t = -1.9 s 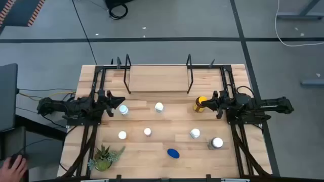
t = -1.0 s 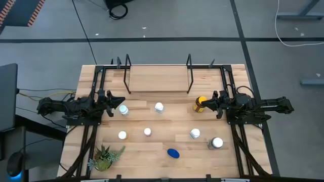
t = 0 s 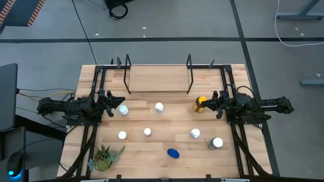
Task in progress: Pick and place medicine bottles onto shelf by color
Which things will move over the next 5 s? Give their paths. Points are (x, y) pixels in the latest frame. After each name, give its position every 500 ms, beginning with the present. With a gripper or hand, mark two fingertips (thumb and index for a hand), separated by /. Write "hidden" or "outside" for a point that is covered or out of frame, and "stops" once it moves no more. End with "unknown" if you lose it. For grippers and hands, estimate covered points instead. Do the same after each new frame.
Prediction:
robot's left gripper: (126, 98)/(126, 99) (125, 98)/(125, 98) (121, 95)/(121, 96) (131, 87)/(132, 88) (128, 80)/(128, 82) (121, 92)/(124, 98) (123, 100)/(128, 108) stops
robot's right gripper: (201, 102)/(201, 102) (201, 102)/(201, 102) (204, 91)/(204, 91) (206, 80)/(206, 80) (185, 72)/(185, 72) (177, 69)/(177, 69) (179, 85)/(180, 84) (184, 102)/(189, 95) (195, 111)/(201, 103) (200, 102)/(209, 95) (198, 103)/(207, 97)

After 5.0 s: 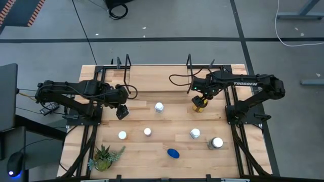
amber bottle with yellow cap: (200, 104) (200, 104) (194, 104) (188, 99) (182, 85) (176, 72) (176, 64) (176, 66) stops
robot's right gripper: (198, 103)/(207, 97) (198, 105)/(207, 100) (198, 104)/(204, 100) (188, 102)/(193, 98) (176, 94)/(180, 87) (176, 76)/(180, 70) (179, 66)/(182, 60) (180, 67)/(182, 61) (181, 67)/(184, 61) (180, 67)/(184, 60) (180, 69)/(186, 63)

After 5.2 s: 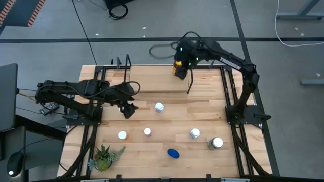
square white medicine bottle: (159, 108) (159, 108) (159, 108) hidden (159, 108) (159, 108) (159, 108) hidden hidden (173, 86) (176, 79)
robot's left gripper: (135, 99)/(139, 108) (129, 95)/(132, 103) (126, 93)/(129, 101) (125, 93)/(129, 101) (124, 93)/(127, 102) (124, 94)/(127, 102) stops
robot's right gripper: (176, 76)/(181, 69) (162, 102)/(166, 93) (157, 111)/(160, 102) (148, 98)/(153, 90) (151, 103)/(155, 95) (155, 110)/(160, 102) (157, 111)/(162, 104) (157, 109)/(160, 104) (162, 102)/(164, 98) (170, 85)/(173, 81) (173, 77)/(178, 75)

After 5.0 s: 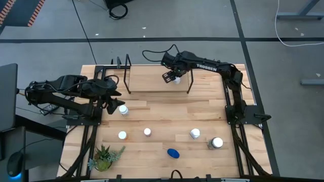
robot's left gripper: (121, 95)/(125, 103) (122, 95)/(125, 103) (122, 95)/(125, 104) (122, 95)/(125, 104) (128, 100)/(130, 109) (140, 115)/(139, 125) (146, 126)/(143, 136) (149, 128)/(145, 137) stops
robot's right gripper: (173, 77)/(178, 75) (175, 80)/(181, 78) (175, 81)/(182, 78) (173, 79)/(181, 76) (163, 88)/(169, 81) (170, 113)/(173, 103) (171, 121)/(177, 112) (177, 112)/(186, 107) (184, 104)/(192, 97) stops

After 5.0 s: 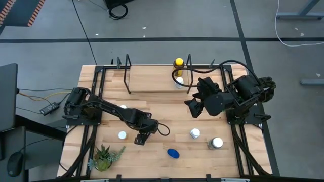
small white bottle with pink label: (148, 132) hidden hidden (155, 74) (161, 67) (162, 68) hidden hidden hidden (163, 69) (163, 69)
human hand on the left: outside outside outside outside (151, 177)/(147, 168) (153, 173)/(151, 164) (154, 170)/(152, 162) (155, 168)/(152, 161) (155, 168)/(152, 160) (154, 169)/(150, 161) (151, 171)/(147, 163)
robot's left gripper: (149, 128)/(147, 137) (149, 127)/(149, 133) (158, 93)/(159, 99) (154, 70)/(155, 76) (161, 65)/(162, 71) (162, 65)/(163, 71) (162, 67)/(163, 73) (163, 66)/(164, 71) (163, 65)/(164, 71) (162, 64)/(163, 71) (158, 66)/(159, 73)
robot's right gripper: (185, 102)/(193, 96) (186, 107)/(193, 100) (187, 107)/(193, 98) (183, 85)/(191, 79) (182, 81)/(191, 76) (182, 81)/(191, 76) (182, 81)/(191, 76) (182, 81)/(191, 77) (182, 82)/(191, 78) stops

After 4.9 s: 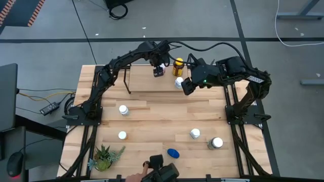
round white medicine bottle: (124, 110) (124, 110) (124, 110) (124, 110) (124, 110) (124, 110) (124, 110) (124, 110) (132, 108) hidden hidden
human hand on the left: (151, 171)/(147, 163) outside outside outside outside outside outside outside outside outside (130, 179)/(125, 171)
robot's left gripper: (158, 64)/(160, 72) (151, 75)/(153, 83) (133, 89)/(134, 97) (118, 99)/(122, 107) (118, 104)/(128, 110) (117, 108)/(127, 113) (120, 107)/(130, 112) (122, 108)/(127, 111) (131, 105)/(136, 109) (140, 82)/(143, 88) (143, 67)/(145, 72)
robot's right gripper: (182, 84)/(191, 79) (182, 91)/(190, 84) (184, 100)/(190, 92) (183, 98)/(190, 90) (183, 97)/(190, 89) (183, 97)/(190, 88) (183, 97)/(190, 88) (183, 97)/(190, 88) (183, 97)/(190, 88) (182, 92)/(190, 84) (182, 91)/(190, 84)

